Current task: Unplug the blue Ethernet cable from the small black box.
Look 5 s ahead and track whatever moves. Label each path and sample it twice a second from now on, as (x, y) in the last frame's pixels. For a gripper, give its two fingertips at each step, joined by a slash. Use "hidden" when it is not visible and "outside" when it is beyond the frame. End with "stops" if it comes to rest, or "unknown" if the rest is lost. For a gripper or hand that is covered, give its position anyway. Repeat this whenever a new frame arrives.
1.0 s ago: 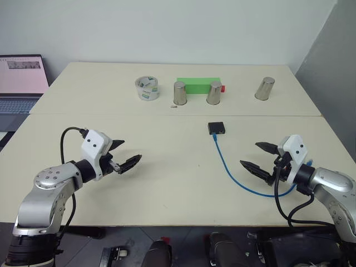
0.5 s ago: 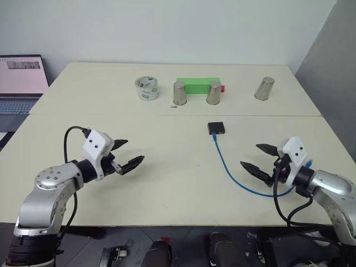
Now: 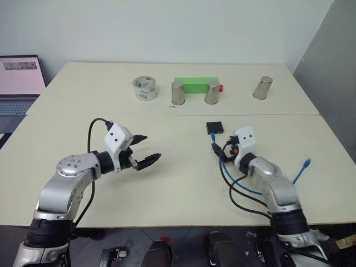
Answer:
small black box: (216, 128) (214, 127) (211, 126) (182, 137) (178, 145) (177, 149) (183, 154) (184, 157) (184, 158) (185, 164) (176, 171)
blue Ethernet cable: (252, 189) (251, 189) (259, 189) (263, 174) (260, 175) (258, 177) (260, 181) (261, 182) (260, 182) (260, 187) (270, 192)
left gripper: (147, 137)/(161, 154) (149, 137)/(163, 154) (150, 134)/(164, 146) (169, 139)/(176, 151) (176, 143)/(180, 153) (180, 147)/(181, 155) (187, 152)/(188, 159) (189, 155)/(189, 163) (189, 156)/(189, 163) (189, 162)/(189, 169) (181, 169)/(179, 177)
right gripper: (228, 139)/(212, 144) (216, 136)/(212, 138) (220, 136)/(217, 137) (200, 140)/(200, 145) (196, 144)/(196, 155) (195, 146)/(196, 163) (196, 148)/(193, 170) (196, 154)/(192, 169) (194, 159)/(192, 168) (194, 167)/(192, 172) (208, 169)/(207, 174)

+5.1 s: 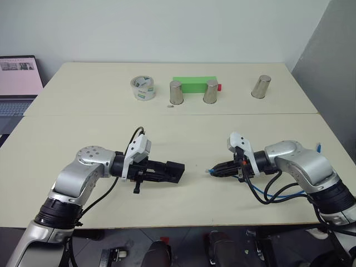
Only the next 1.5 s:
small black box: (175, 172) (168, 156) (151, 136) (133, 125)
blue Ethernet cable: (273, 193) (277, 175) (279, 175) (280, 176)
left gripper: (179, 171)/(177, 178) (172, 153)/(171, 160) (151, 134)/(155, 140) (132, 122)/(138, 126)
right gripper: (211, 169)/(210, 174) (236, 122)/(231, 127) (237, 123)/(224, 135) (204, 135)/(196, 153)

